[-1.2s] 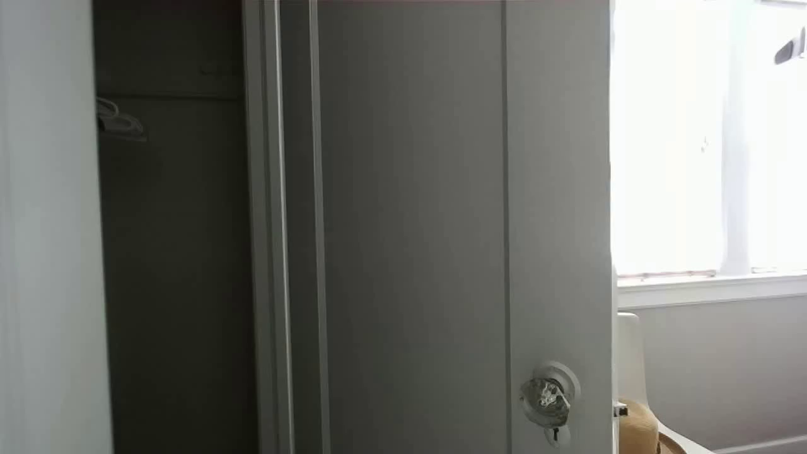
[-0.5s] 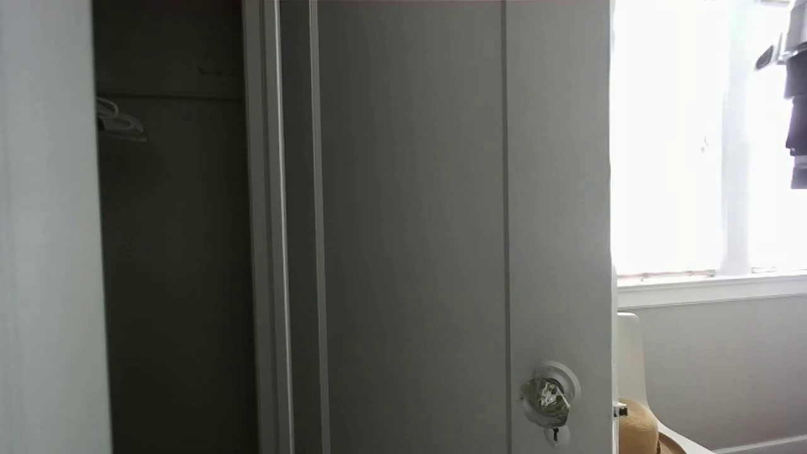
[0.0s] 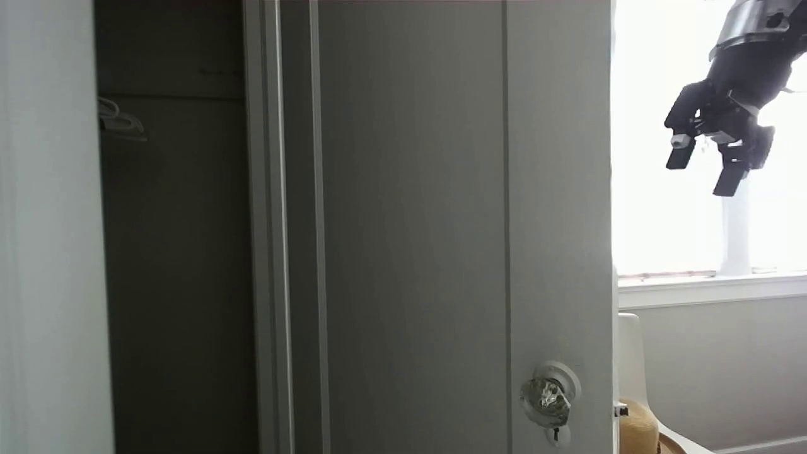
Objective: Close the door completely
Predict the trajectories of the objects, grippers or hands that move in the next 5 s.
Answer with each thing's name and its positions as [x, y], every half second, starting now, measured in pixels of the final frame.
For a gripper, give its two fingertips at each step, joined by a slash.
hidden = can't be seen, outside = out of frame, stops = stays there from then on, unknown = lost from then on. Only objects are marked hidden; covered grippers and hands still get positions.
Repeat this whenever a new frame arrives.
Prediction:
white closet door: [449, 227] [449, 227] [445, 227] [440, 227] [432, 227] [402, 227] [354, 227] [278, 227] [212, 227] [200, 227] [200, 227]
gripper: [723, 194]/[678, 171] [656, 174]/[616, 132] [606, 176]/[573, 128] [588, 176]/[560, 125] [561, 176]/[537, 115] [524, 177]/[507, 100] [501, 160]/[492, 87] [491, 152]/[485, 80] [462, 148]/[470, 60] [358, 170]/[371, 86] [257, 158]/[255, 107]

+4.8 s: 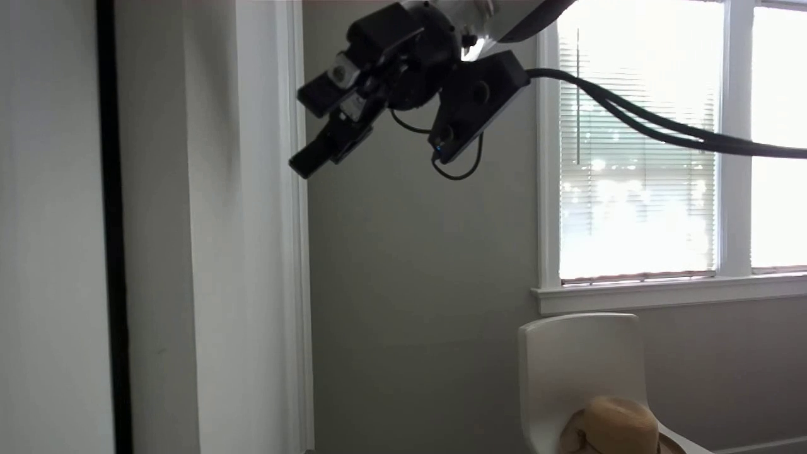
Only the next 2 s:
gripper: [301, 169]/[306, 112] [228, 161]/[219, 117] [219, 164]/[209, 123] [269, 155]/[252, 114] [396, 116]/[387, 56]

